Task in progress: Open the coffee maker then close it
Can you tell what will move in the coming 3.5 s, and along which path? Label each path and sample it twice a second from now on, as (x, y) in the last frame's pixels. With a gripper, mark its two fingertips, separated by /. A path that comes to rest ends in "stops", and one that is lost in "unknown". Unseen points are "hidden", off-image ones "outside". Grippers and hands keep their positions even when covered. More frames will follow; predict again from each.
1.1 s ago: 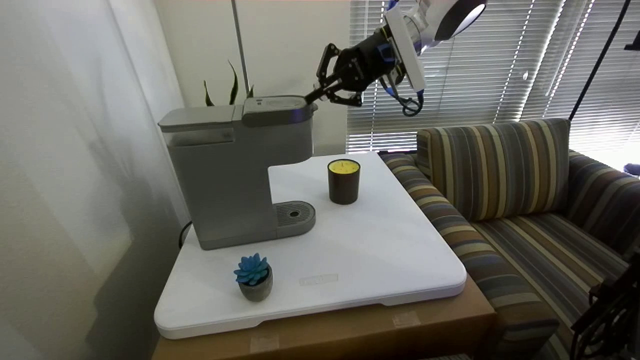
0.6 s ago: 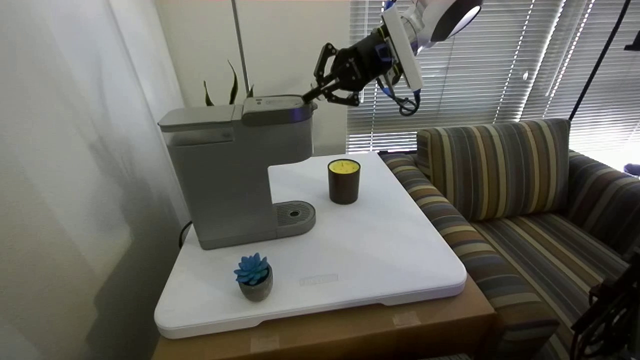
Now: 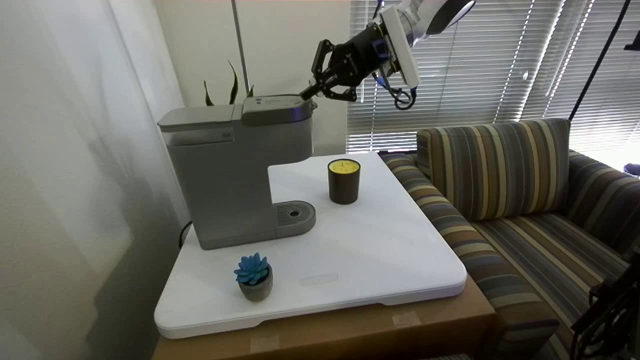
gripper: (303, 102)/(303, 102) (301, 75)/(301, 75) (334, 55)/(333, 55) (368, 26)/(368, 26) (383, 3)/(383, 3) (381, 1)/(381, 0) (379, 6)/outside (380, 5)/outside

